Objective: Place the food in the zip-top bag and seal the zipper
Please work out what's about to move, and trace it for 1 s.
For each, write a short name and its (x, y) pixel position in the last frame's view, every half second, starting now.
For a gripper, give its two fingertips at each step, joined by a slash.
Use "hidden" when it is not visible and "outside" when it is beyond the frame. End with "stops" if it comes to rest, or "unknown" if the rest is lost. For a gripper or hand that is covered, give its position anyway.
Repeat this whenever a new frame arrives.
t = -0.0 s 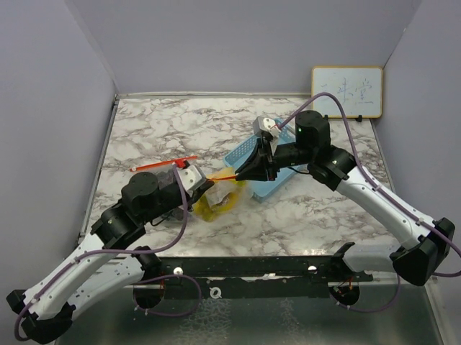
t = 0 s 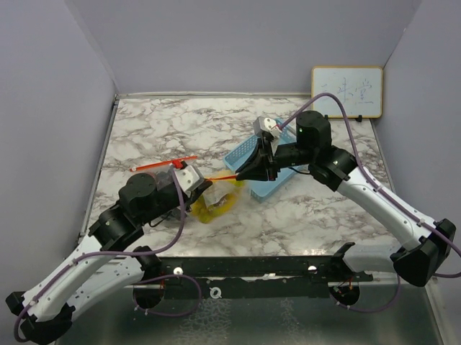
zip-top bag with bananas: (218, 197) (217, 193) (235, 227)
robot's left gripper: (211, 180)/(211, 181) (205, 180)/(206, 180) (185, 161)/(211, 174)
robot's right gripper: (237, 175)/(236, 173) (235, 174)/(242, 149) (237, 153)/(257, 140)

